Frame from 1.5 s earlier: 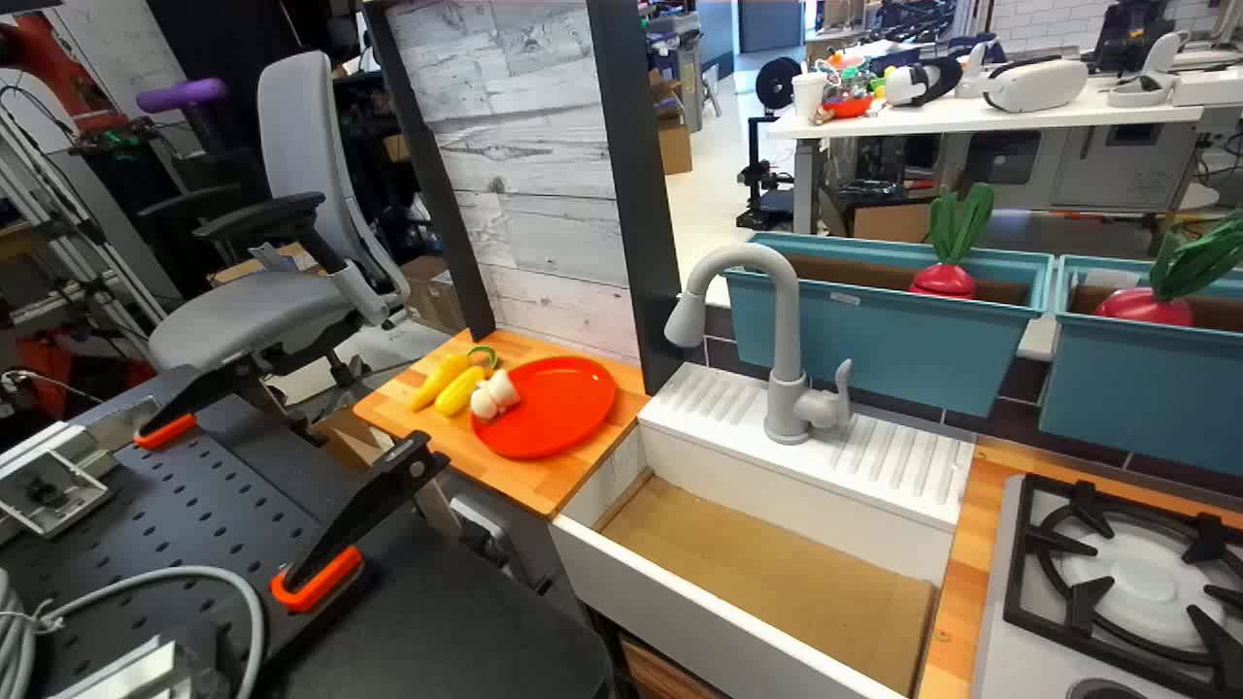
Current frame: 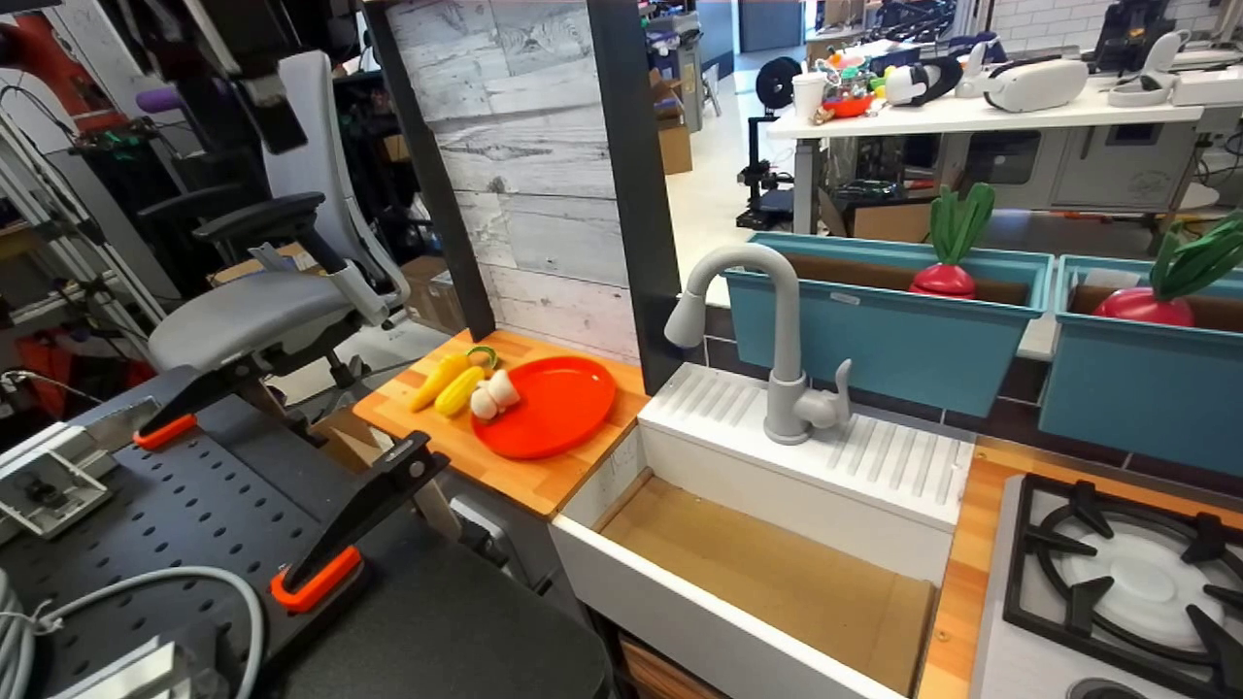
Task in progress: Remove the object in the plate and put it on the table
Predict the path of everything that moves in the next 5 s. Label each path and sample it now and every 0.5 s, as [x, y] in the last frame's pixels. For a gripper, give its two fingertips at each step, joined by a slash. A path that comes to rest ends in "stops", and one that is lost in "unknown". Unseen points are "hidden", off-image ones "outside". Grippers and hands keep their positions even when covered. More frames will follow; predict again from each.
gripper: [294, 146]/[236, 141] [434, 251]/[383, 234] [508, 337]/[462, 313] [530, 390]/[488, 365] [524, 397]/[495, 381] [516, 389]/[510, 386] [524, 387]/[506, 377] [537, 382]/[495, 361] [532, 387]/[487, 367] [527, 403]/[480, 385] [530, 406]/[484, 389]

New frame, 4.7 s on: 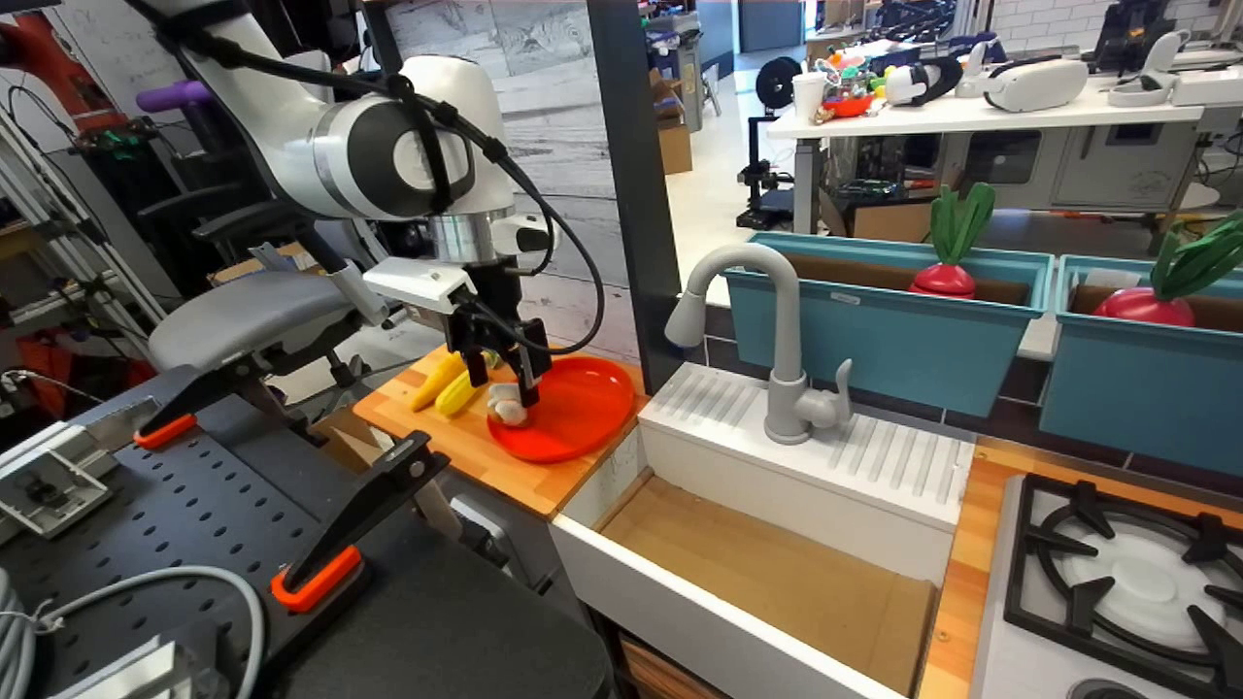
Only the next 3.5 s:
white garlic toy: [507, 404] [509, 406] [515, 408] [515, 386] [491, 356] [493, 350] [500, 358] [503, 365]
gripper: [529, 403]/[482, 386] [527, 411]/[489, 397] [516, 414]/[504, 409] [513, 394]/[508, 392] [496, 347]/[490, 345] [494, 342]/[489, 340] [508, 368]/[496, 364] [519, 368]/[481, 356]

